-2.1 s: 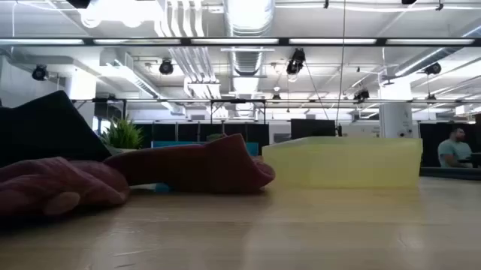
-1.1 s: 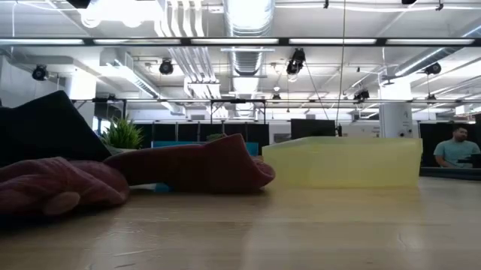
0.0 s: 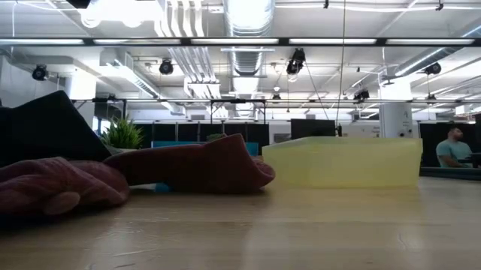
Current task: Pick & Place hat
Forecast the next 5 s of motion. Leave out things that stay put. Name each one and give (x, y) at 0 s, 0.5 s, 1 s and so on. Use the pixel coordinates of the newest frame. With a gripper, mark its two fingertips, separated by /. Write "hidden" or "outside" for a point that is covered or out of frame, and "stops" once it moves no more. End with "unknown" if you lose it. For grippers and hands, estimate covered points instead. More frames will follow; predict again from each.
black robot gripper: outside outside outside outside outside (185, 51)/(188, 56) (193, 22)/(197, 27) (228, 44)/(231, 57) (262, 65)/(266, 88) (231, 125)/(244, 133) (207, 175)/(230, 160)

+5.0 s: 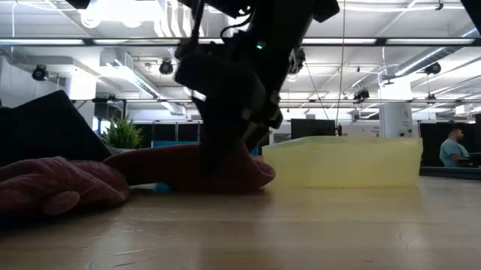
maroon baseball cap: (198, 167) (192, 167) (191, 170) (218, 99) (327, 103) (346, 86) (324, 86) (281, 114) (286, 124) (331, 175) (331, 175)
black robot gripper: (207, 175)/(230, 160) (183, 173)/(212, 167) (194, 178)/(203, 174) (215, 27)/(227, 24) outside outside outside (310, 55)/(317, 53) (341, 96)/(331, 89) (391, 184)/(372, 176) (406, 95)/(391, 84)

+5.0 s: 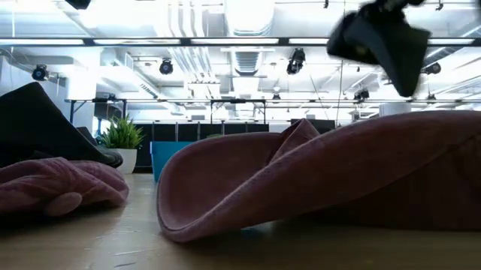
maroon baseball cap: (331, 175) (331, 175) (331, 175) (327, 177) (327, 173) (327, 173) (327, 174) (327, 174) (327, 177) (316, 167) (284, 117)
black robot gripper: (406, 95)/(391, 84) (402, 143)/(374, 132) (398, 191)/(357, 180) (391, 161)/(342, 143) (280, 126)/(262, 116) (284, 142)/(260, 131) (289, 158)/(259, 147) (297, 174)/(260, 163) (308, 187)/(273, 181) (288, 169)/(274, 164) (280, 86)/(277, 77)

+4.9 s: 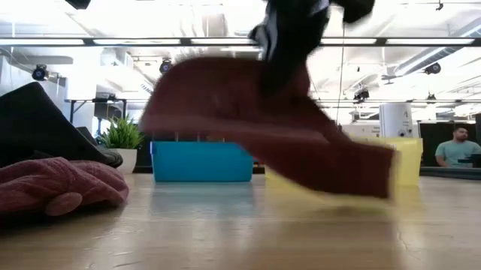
maroon baseball cap: (272, 124) (334, 86) (358, 70) (219, 41) (146, 43) (248, 184) (248, 184) (254, 179) (283, 152) (313, 126) (342, 111)
black robot gripper: (268, 96)/(265, 87) (332, 43)/(328, 36) (402, 19)/(395, 13) outside (244, 27)/(253, 27) (311, 114)/(330, 107) (337, 94)/(370, 94) outside outside outside (342, 34)/(352, 33)

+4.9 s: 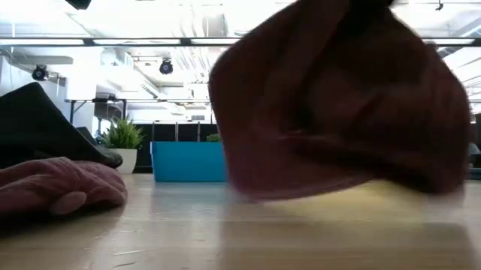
maroon baseball cap: (337, 105) (363, 134) (389, 164) (395, 170) (395, 170) (395, 170) (395, 170) (395, 170) (380, 168) (362, 165) (342, 106)
black robot gripper: (342, 34)/(352, 33) outside outside outside outside outside outside (479, 176)/(473, 167) (475, 169)/(462, 162) (440, 167)/(432, 162) (398, 79)/(392, 75)

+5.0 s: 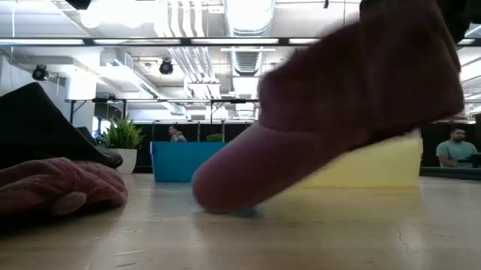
maroon baseball cap: (342, 106) (337, 113) (298, 148) (274, 170) (270, 170) (266, 170) (262, 168) (256, 168) (241, 168) (242, 146) (291, 101)
black robot gripper: (398, 79)/(392, 75) (380, 94)/(374, 90) (359, 139)/(349, 130) (341, 157)/(338, 157) (327, 133)/(348, 166) (312, 109)/(358, 175) (302, 115)/(351, 180) (299, 129)/(342, 184) (305, 140)/(325, 166) (292, 102)/(298, 109) (283, 49)/(289, 55)

